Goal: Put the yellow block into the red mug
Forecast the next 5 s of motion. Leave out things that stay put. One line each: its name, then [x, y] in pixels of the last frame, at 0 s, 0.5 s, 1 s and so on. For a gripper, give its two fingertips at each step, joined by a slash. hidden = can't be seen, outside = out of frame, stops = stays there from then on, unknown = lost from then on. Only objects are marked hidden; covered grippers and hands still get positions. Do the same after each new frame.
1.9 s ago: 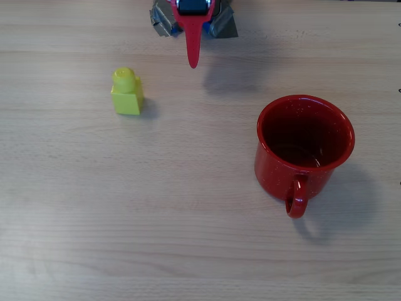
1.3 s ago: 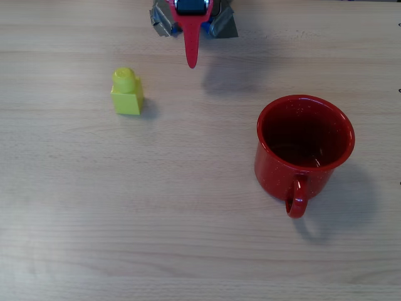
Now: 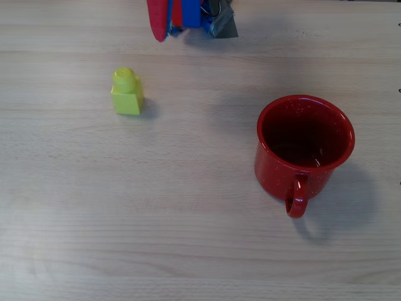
yellow block: [127, 92] [127, 92] [127, 92] [127, 92] [127, 92] [127, 92] [130, 87] [143, 73] [170, 49] [197, 24] [289, 25]
red and blue gripper: [160, 40]/[162, 40] [130, 29]/[135, 28] [94, 63]/[120, 28] [104, 91]/[123, 51] [110, 108]/[128, 66] [117, 114]/[133, 75] [123, 105]/[134, 76] [138, 90]/[145, 66] [166, 65]/[170, 38] [195, 41]/[195, 11] [295, 42]/[273, 9]

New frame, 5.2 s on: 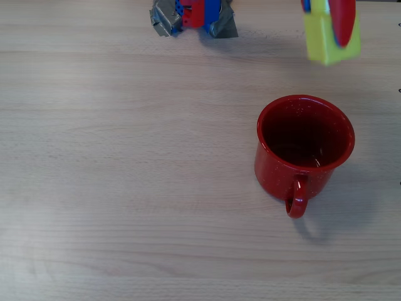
yellow block: [331, 29] [300, 111] [296, 127] [293, 142] [290, 158] stops
red and blue gripper: [343, 45]/[310, 11] [307, 131]/[286, 95] [308, 137]/[287, 105] [309, 142]/[287, 114] [310, 148]/[288, 124] [263, 110]/[250, 96] [217, 72]/[212, 68] [179, 44]/[180, 47] [180, 55]/[181, 57] [193, 69]/[193, 71] [198, 76]/[198, 77]

